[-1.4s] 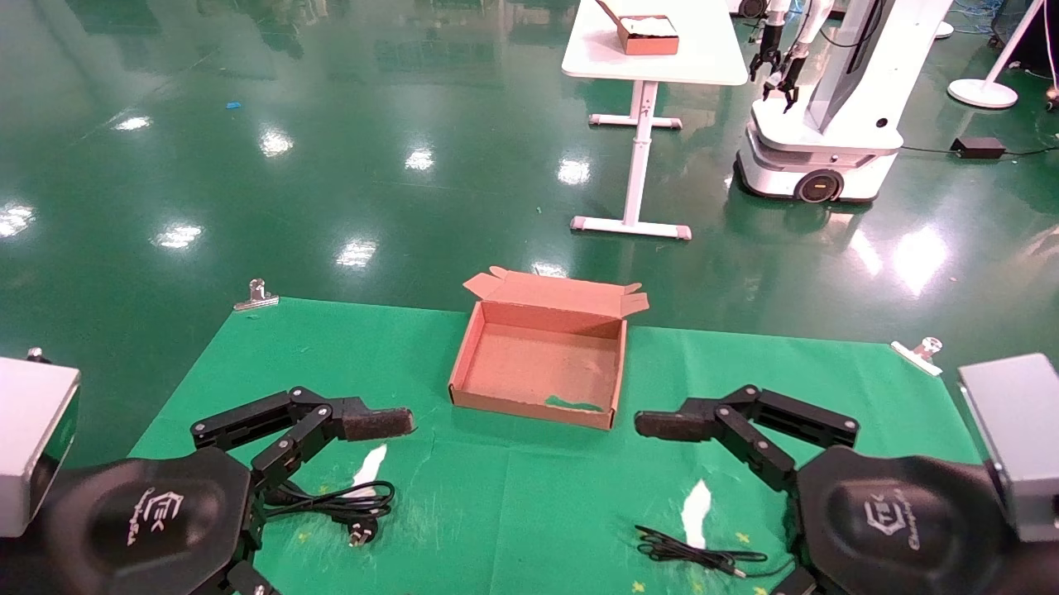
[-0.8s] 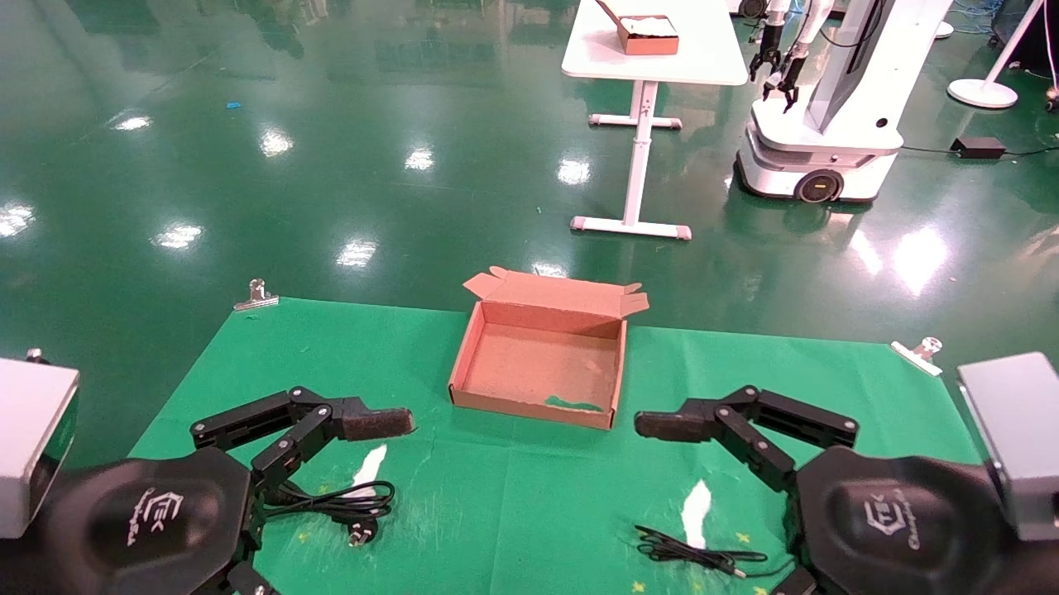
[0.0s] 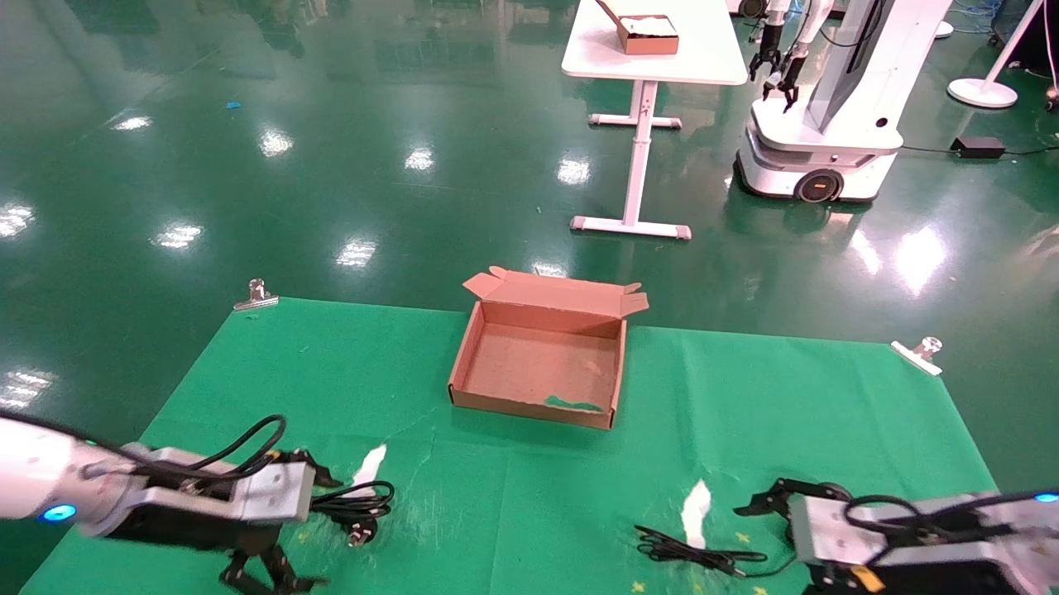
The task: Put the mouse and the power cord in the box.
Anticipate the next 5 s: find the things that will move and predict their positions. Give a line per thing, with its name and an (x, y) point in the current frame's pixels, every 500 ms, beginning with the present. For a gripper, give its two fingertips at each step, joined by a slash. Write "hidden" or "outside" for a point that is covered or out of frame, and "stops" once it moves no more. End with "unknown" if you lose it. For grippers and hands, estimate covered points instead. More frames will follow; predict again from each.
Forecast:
black bundled power cord: (326, 507) (326, 507) (326, 507) (326, 507) (330, 503) (330, 482) (360, 286) (361, 181) (380, 226) (454, 269) (549, 304)
black wired mouse: (809, 519) (809, 519) (809, 519) (809, 519) (806, 519) (802, 508) (664, 387) (561, 354) (553, 381) stops
robot's left gripper: (338, 560)/(351, 486) (313, 527)/(325, 461) (299, 529)/(315, 465) (304, 524)/(318, 470) (313, 511)/(319, 482) (322, 492)/(323, 481) (376, 290)/(372, 283) (367, 177)/(361, 170) (377, 245)/(373, 237) (481, 302)/(480, 294) (543, 314)/(542, 306)
robot's right gripper: (739, 593)/(732, 512) (727, 575)/(718, 503) (725, 571)/(714, 502) (720, 564)/(712, 509) (713, 550)/(709, 522) (711, 510)/(711, 501) (690, 315)/(692, 308) (583, 313)/(586, 307) (561, 343)/(564, 336) (672, 239)/(681, 223) (791, 175)/(818, 124)

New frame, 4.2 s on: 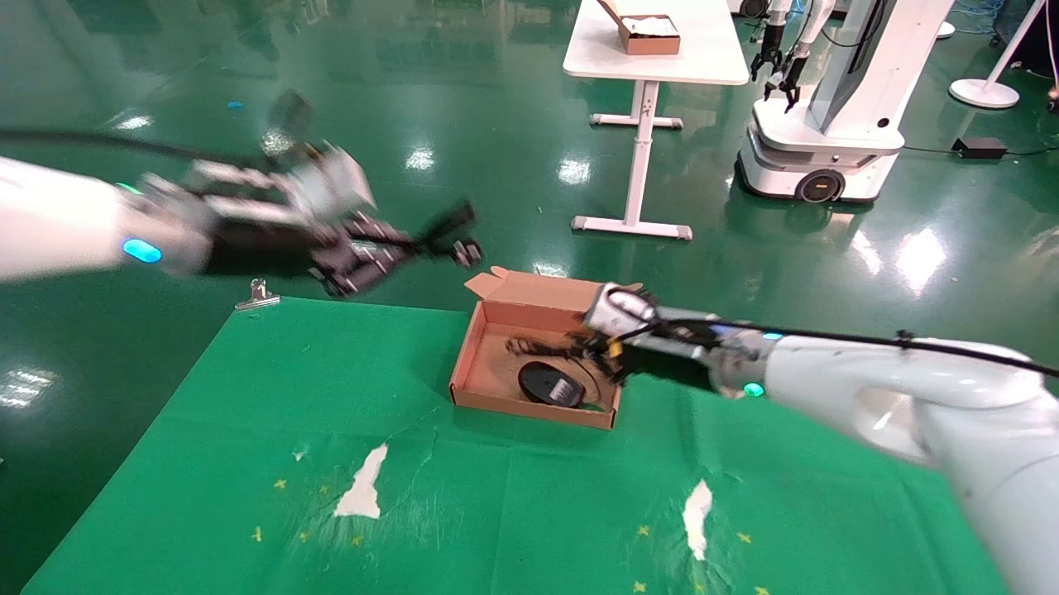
black bundled power cord: (397, 248) (492, 283) (566, 315) (557, 336) (548, 357) stops
robot's left gripper: (416, 268)/(413, 260) (516, 314)/(515, 306) (550, 299)/(549, 291) (554, 307)/(552, 295) (559, 364)/(547, 333) (541, 407)/(515, 348) (485, 465)/(461, 374) (404, 583)/(401, 439) outside/(394, 449) (397, 593)/(396, 445) (398, 592)/(397, 444)
robot's right gripper: (590, 317)/(594, 309) (728, 187)/(744, 160) (813, 190)/(847, 125) (823, 210)/(864, 129) (786, 235)/(826, 155) (739, 288)/(774, 205) (692, 381)/(718, 284) (650, 541)/(661, 407) (643, 592)/(650, 441) (646, 573)/(654, 429) (646, 568)/(655, 425)

